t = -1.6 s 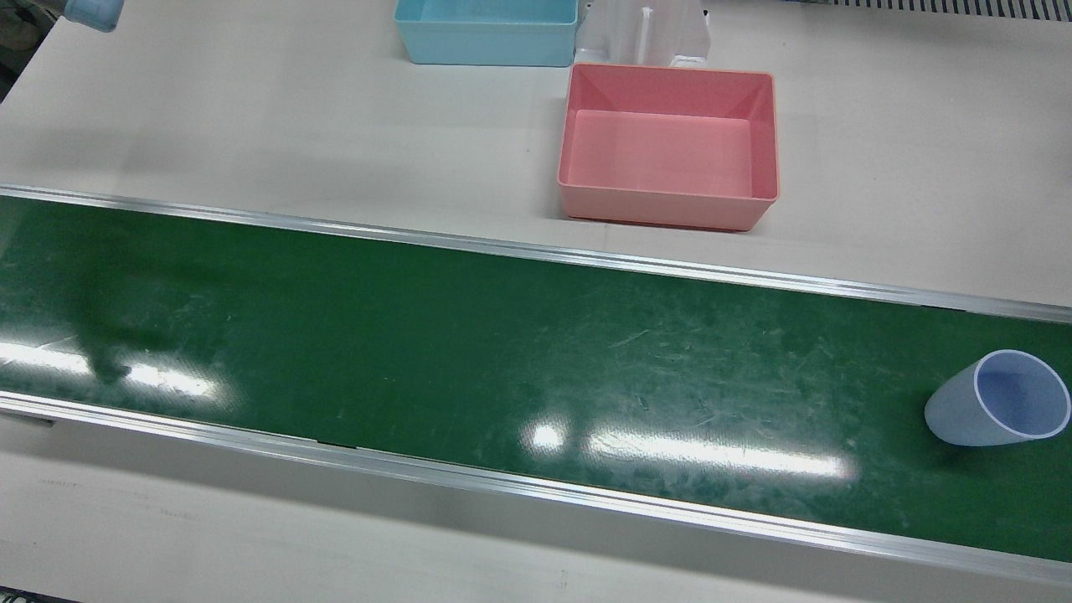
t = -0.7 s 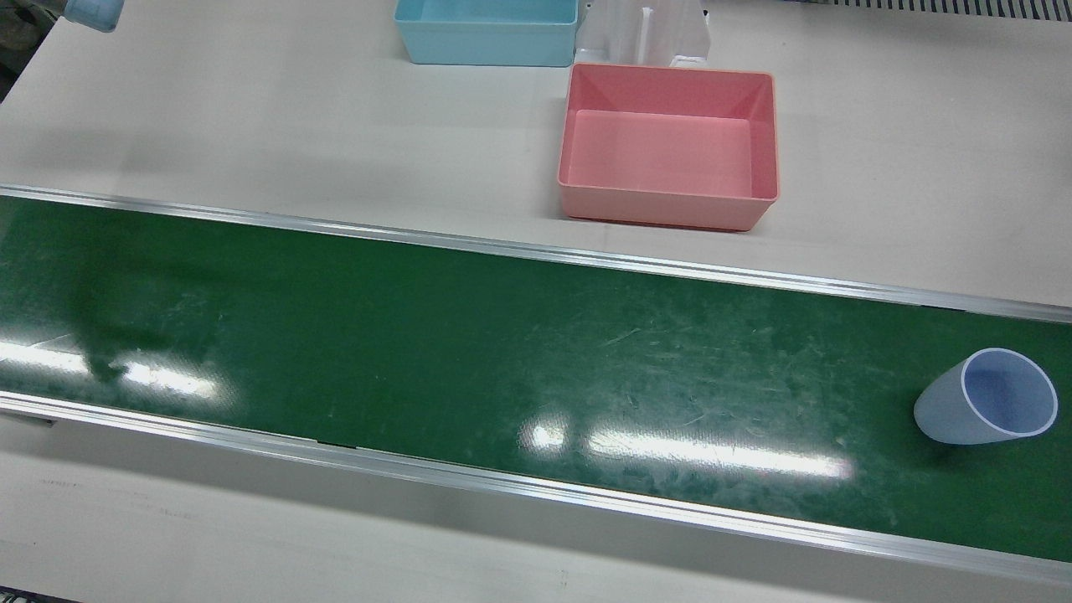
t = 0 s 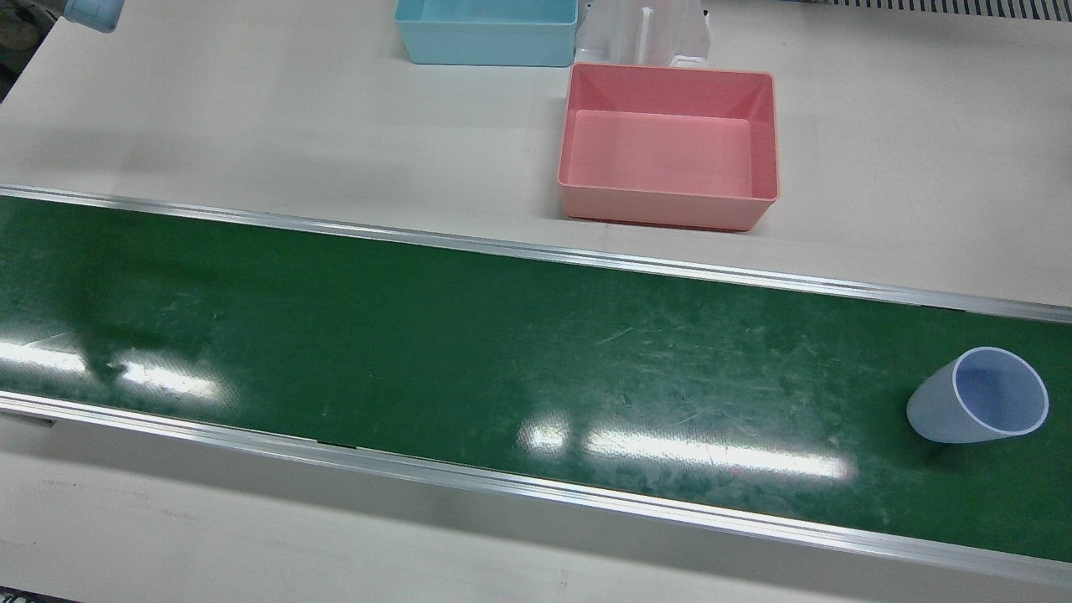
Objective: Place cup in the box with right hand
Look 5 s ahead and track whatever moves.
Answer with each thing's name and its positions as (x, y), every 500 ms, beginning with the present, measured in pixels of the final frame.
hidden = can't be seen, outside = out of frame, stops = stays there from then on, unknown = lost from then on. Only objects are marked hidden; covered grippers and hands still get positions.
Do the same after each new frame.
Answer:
light blue plastic cup: (978, 397) (973, 396) (967, 395) (960, 394) (954, 394) (948, 393) (943, 392) (937, 391) (932, 391) (926, 390) (919, 388)

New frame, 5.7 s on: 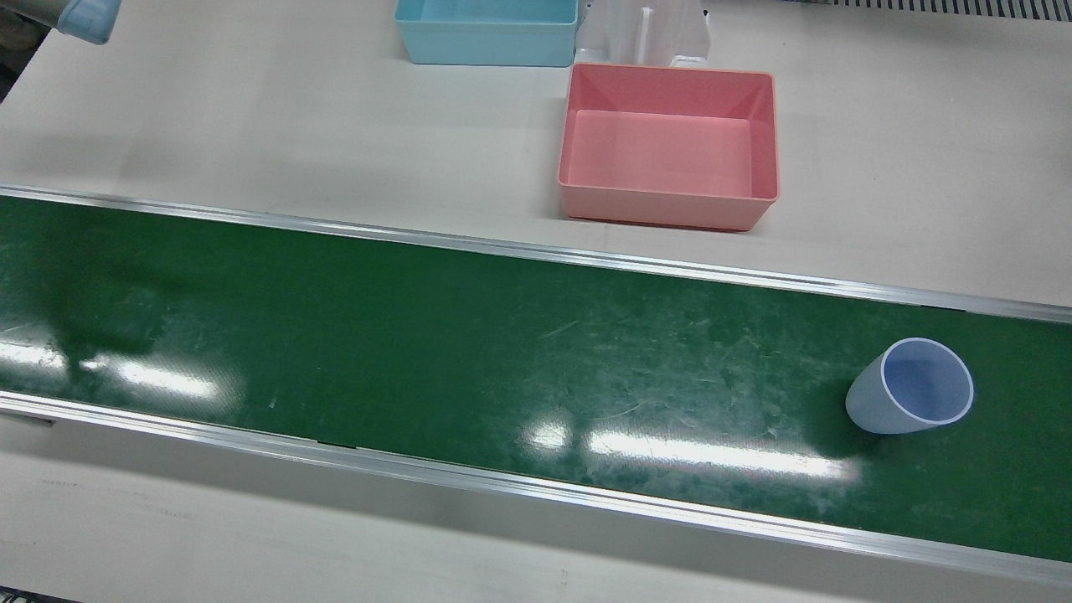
light blue plastic cup: (909, 387) (904, 387) (897, 385) (891, 384) (884, 383) (877, 383) (871, 382) (865, 380) (858, 380) (851, 379) (845, 378)

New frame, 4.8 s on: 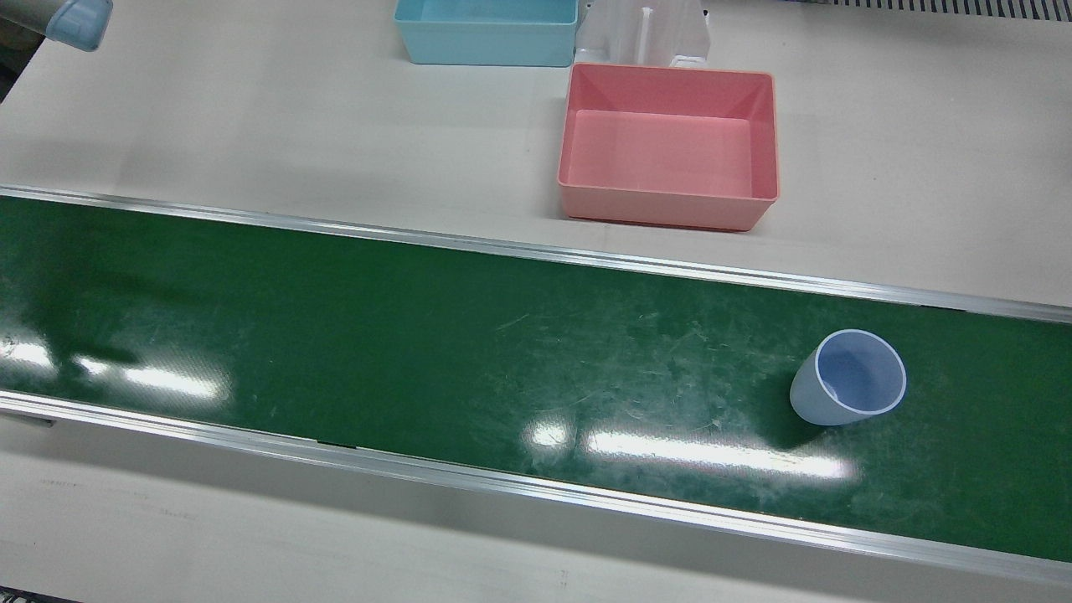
light blue plastic cup: (848, 379) (842, 378) (836, 377) (830, 377) (825, 376) (819, 375) (813, 374) (807, 373) (803, 372) (799, 372) (793, 371)

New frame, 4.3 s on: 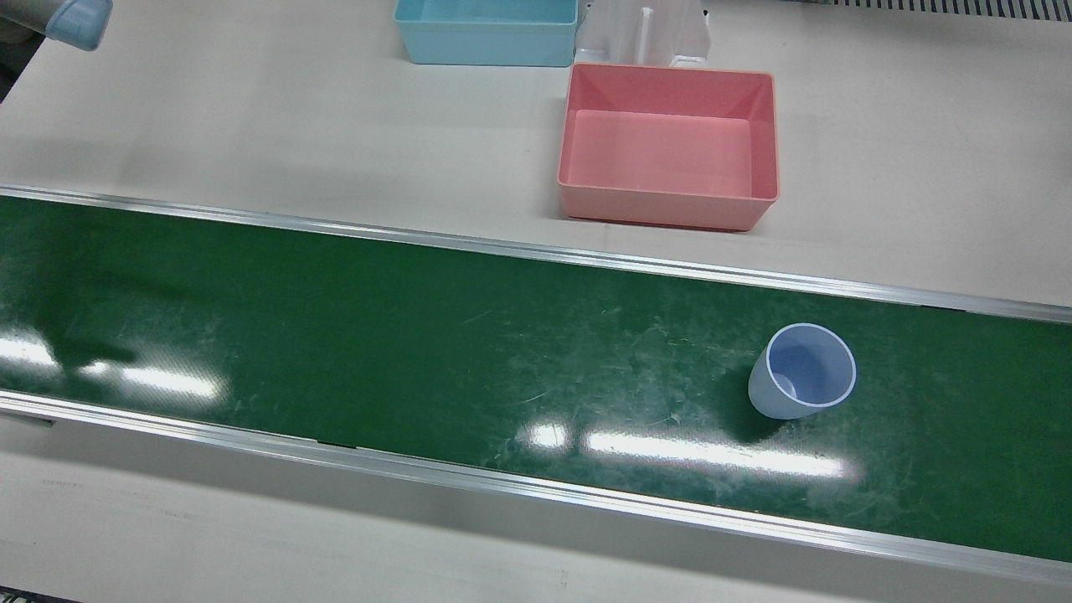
light blue plastic cup: (801, 372) (795, 371) (790, 371) (785, 370) (779, 369) (774, 368) (769, 367) (763, 366) (757, 365) (750, 363) (744, 363)

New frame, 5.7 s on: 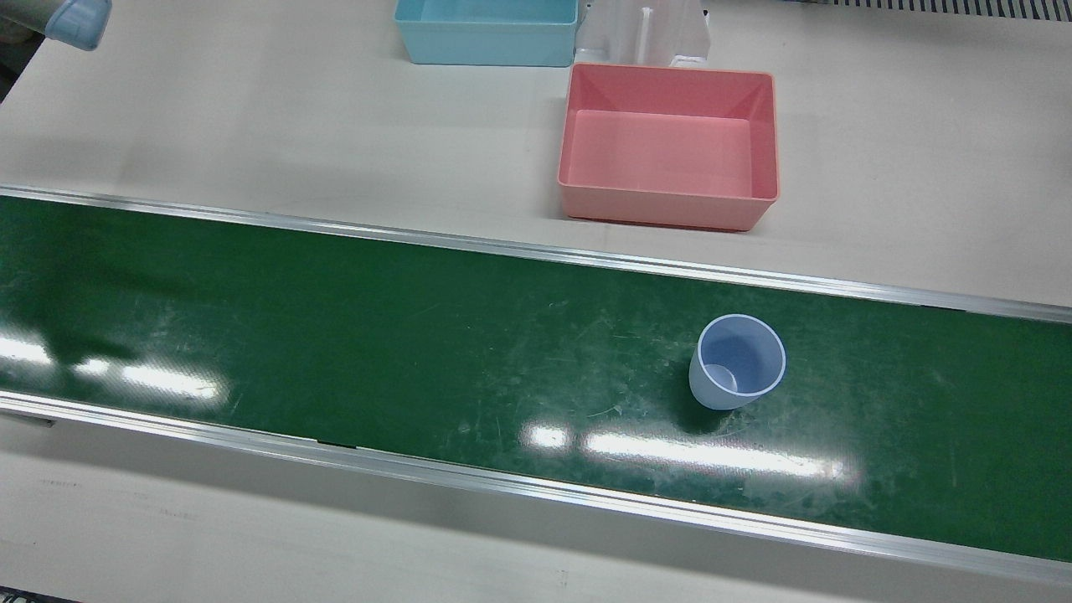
light blue plastic cup: (737, 362) (731, 361) (726, 361) (720, 360) (711, 358) (707, 358) (701, 357) (694, 356) (688, 355) (682, 354) (677, 353)

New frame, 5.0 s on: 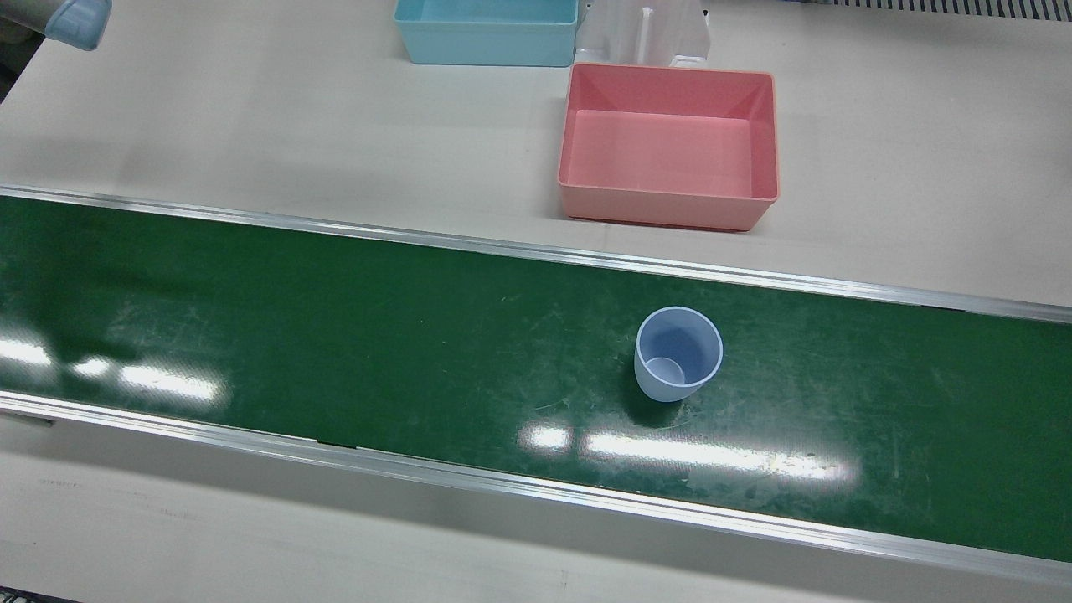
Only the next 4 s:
light blue plastic cup: (677, 353) (669, 352) (664, 351) (658, 351) (652, 350) (645, 349) (638, 348) (630, 347) (623, 346)

